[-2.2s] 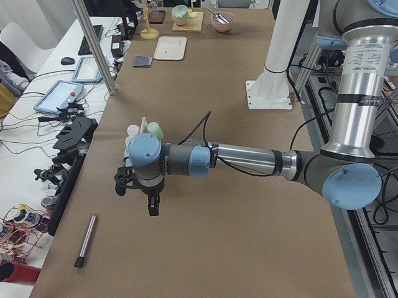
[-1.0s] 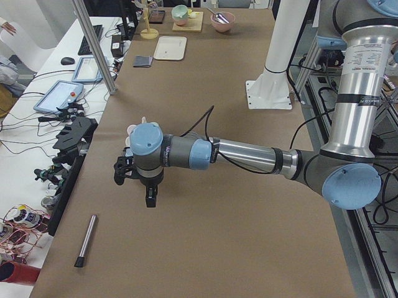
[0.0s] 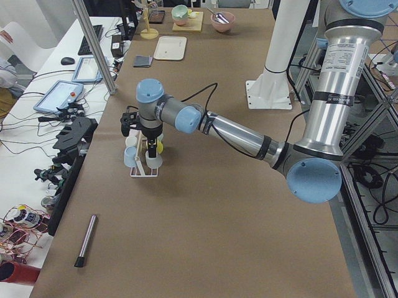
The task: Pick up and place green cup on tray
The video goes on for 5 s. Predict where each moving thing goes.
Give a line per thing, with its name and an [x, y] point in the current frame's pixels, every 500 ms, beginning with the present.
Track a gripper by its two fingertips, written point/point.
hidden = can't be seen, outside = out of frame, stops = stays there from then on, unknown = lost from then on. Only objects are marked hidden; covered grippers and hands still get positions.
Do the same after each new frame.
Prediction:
robot's left gripper: [153, 156]/[154, 138] [167, 133]/[167, 117] [186, 118]/[185, 103] [200, 116]/[201, 105] [200, 103]/[206, 99] [188, 101]/[200, 105] [179, 100]/[192, 112] [177, 101]/[188, 114] [181, 111]/[191, 122] [180, 115]/[188, 125] [174, 119]/[180, 130]
robot's right gripper: [205, 1]/outside [202, 4]/outside [195, 11]/[194, 5] [184, 21]/[183, 16] [181, 29]/[181, 24] [179, 34]/[180, 28] [178, 36]/[178, 30] [177, 37]/[178, 32] [178, 37]/[178, 33] stops

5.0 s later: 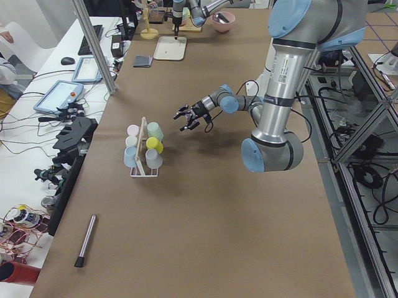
cream rectangular tray: [170, 48] [171, 48] [171, 48] [171, 47] [170, 45] [167, 42] [166, 47] [166, 61] [168, 74] [175, 81] [182, 87]
robot's left gripper: [174, 119]/[180, 130] [170, 121]/[176, 132] [165, 125]/[170, 136] [161, 125]/[165, 137] [159, 125]/[164, 137] [156, 127]/[160, 140] [153, 130]/[157, 142] [150, 124]/[154, 136] [149, 123]/[153, 135] [149, 127]/[153, 139] [149, 129]/[153, 141]
robot's right gripper: [177, 38]/[177, 35] [177, 37]/[177, 36] [177, 37]/[177, 36] [175, 35]/[175, 34] [173, 30]/[173, 30] [171, 27]/[171, 27] [170, 32]/[170, 32] [169, 46]/[169, 46] [178, 65]/[178, 65] [187, 75]/[187, 75] [191, 77]/[191, 77]

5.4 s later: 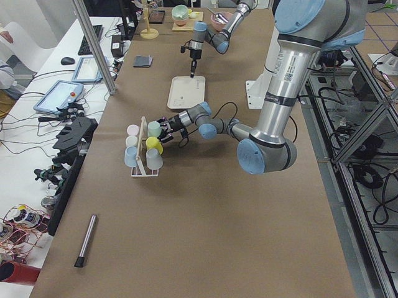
light green cup: [154, 129] [154, 127] [154, 127] [154, 128] [154, 129] [155, 129] [155, 129] [155, 127] [154, 125] [154, 123] [154, 121]
robot's left gripper: [150, 130]/[153, 141] [149, 128]/[152, 139] [150, 125]/[152, 135] [150, 125]/[153, 136] [151, 129]/[154, 141] [152, 133]/[155, 145] [152, 132]/[155, 143] [152, 129]/[154, 140] [152, 128]/[154, 138] [152, 124]/[154, 135] [152, 123]/[154, 133]
robot's right gripper: [192, 77]/[193, 77] [195, 77]/[195, 77] [194, 77]/[195, 76] [188, 70]/[190, 67] [187, 55]/[188, 50] [190, 33]/[186, 26] [192, 9]/[189, 3] outside outside outside [198, 0]/outside

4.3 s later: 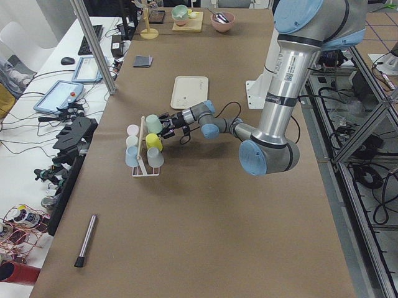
light green cup: [154, 124] [154, 122] [154, 120] [155, 117] [156, 113] [156, 108] [163, 104] [172, 102] [181, 100] [188, 95] [195, 91]
robot's left gripper: [152, 126]/[154, 137] [152, 123]/[154, 134] [153, 121]/[154, 132] [153, 118]/[155, 129] [154, 116]/[155, 126] [154, 111]/[155, 121] [155, 97]/[157, 109] [159, 92]/[163, 105] [175, 91]/[181, 100] [190, 86]/[197, 89] [193, 82]/[200, 82]

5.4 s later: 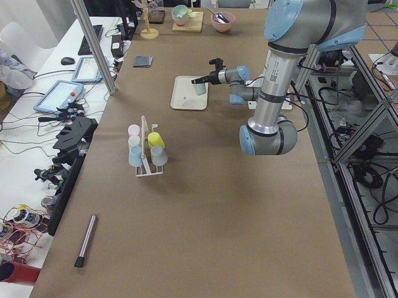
light green cup: [200, 87] [197, 87] [194, 87] [192, 87] [189, 86] stops
robot's left gripper: [192, 82]/[199, 80] [190, 84]/[196, 81] [182, 81]/[188, 76] [180, 82]/[186, 76] [180, 83]/[186, 78] [181, 83]/[186, 78] [181, 84]/[187, 78] [181, 84]/[187, 78] [182, 84]/[188, 78] [182, 84]/[188, 77] [183, 87]/[189, 80]

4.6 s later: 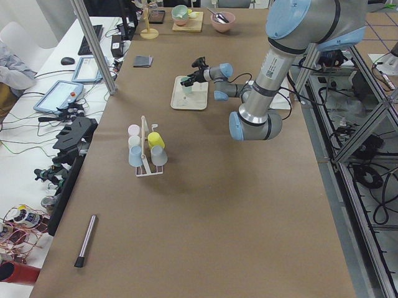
robot's left gripper: [182, 84]/[188, 77] [183, 87]/[190, 80] [183, 87]/[190, 78] [182, 84]/[190, 75] [171, 85]/[180, 75] [144, 101]/[153, 89] [127, 143]/[135, 126] [124, 182]/[133, 162] [129, 198]/[138, 176] [145, 210]/[149, 187] [157, 221]/[158, 198]

